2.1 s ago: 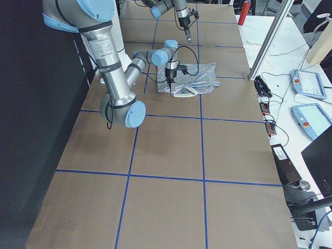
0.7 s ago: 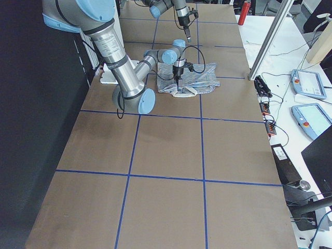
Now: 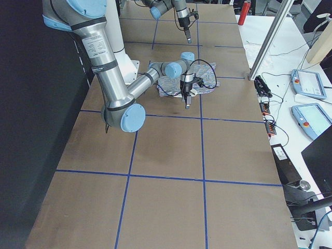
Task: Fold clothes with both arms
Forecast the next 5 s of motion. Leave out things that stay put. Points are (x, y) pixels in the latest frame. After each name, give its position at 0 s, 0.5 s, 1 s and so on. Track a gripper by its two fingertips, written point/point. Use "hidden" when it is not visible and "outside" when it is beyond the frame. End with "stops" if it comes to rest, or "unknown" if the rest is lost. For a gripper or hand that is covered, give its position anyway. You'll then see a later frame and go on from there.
robot's right gripper: (183, 101)/(187, 108) (193, 89)/(198, 96) (203, 78)/(208, 85) (201, 79)/(205, 85) (199, 83)/(204, 89) (199, 85)/(204, 91) (212, 100)/(219, 106) (221, 95)/(228, 102) (211, 83)/(217, 89) (212, 85)/(218, 90) (216, 91)/(223, 96)

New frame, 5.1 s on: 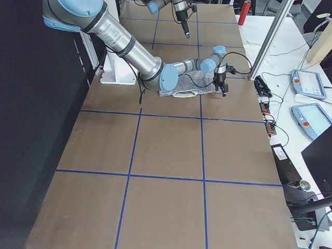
robot's left gripper: (187, 35)/(188, 38) (185, 37)/(187, 40) (167, 49)/(171, 53) (160, 58)/(165, 64) (162, 62)/(166, 68) (158, 63)/(163, 69) stops
robot's right gripper: (217, 91)/(224, 96) (215, 86)/(222, 93) (202, 79)/(205, 87) (189, 77)/(190, 87) (187, 75)/(188, 85) stops

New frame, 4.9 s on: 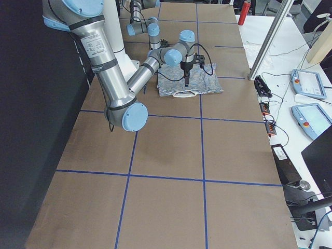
robot's left gripper: (157, 63)/(160, 68) (157, 64)/(160, 68) (158, 66)/(159, 66) (160, 62)/(160, 62) (161, 59)/(161, 59) stops
robot's right gripper: (186, 76)/(187, 86) (186, 77)/(186, 86) (186, 77)/(186, 87) (183, 75)/(182, 84) (171, 72)/(166, 80) (166, 74)/(158, 80) (170, 77)/(161, 82) (169, 79)/(159, 84) (167, 80)/(157, 85) stops

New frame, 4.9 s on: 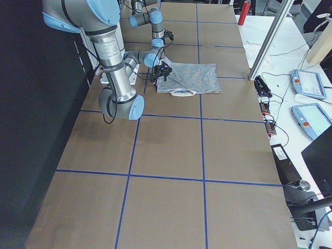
striped shirt: (188, 79) (188, 79) (188, 79) (187, 79) (186, 78) (182, 77) (176, 75) (179, 76) (184, 77) (188, 77) (190, 77)
robot's left gripper: (163, 59)/(163, 59) (162, 59)/(163, 59) (162, 59)/(163, 59) (162, 59)/(163, 59) (162, 59)/(162, 59) (155, 55)/(155, 55) (150, 52)/(150, 52) (159, 54)/(159, 54) (167, 52)/(168, 52) (191, 55)/(192, 55) (197, 54)/(202, 57)
robot's right gripper: (165, 81)/(155, 86) (165, 81)/(156, 86) (163, 84)/(158, 86) (161, 84)/(160, 84) (161, 81)/(160, 82) (155, 74)/(154, 75) (154, 72)/(153, 73) (159, 75)/(159, 76) (169, 74)/(169, 75) (195, 76)/(194, 77) (213, 77)/(207, 84)

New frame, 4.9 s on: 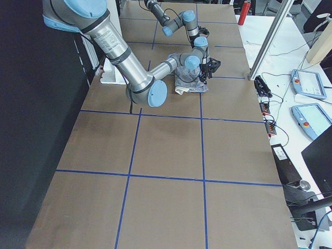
robot's left gripper: (197, 55)/(202, 57) (198, 45)/(203, 48) (201, 25)/(204, 29) (204, 3)/(203, 9) outside outside outside outside outside stops
robot's right gripper: (210, 78)/(206, 84) (219, 76)/(214, 85) (224, 86)/(223, 96) (218, 114)/(221, 127) (202, 142)/(206, 158) (189, 145)/(192, 162) (187, 145)/(190, 162) (185, 144)/(187, 162) (185, 148)/(185, 167) (180, 160)/(179, 179) (181, 164)/(181, 184)

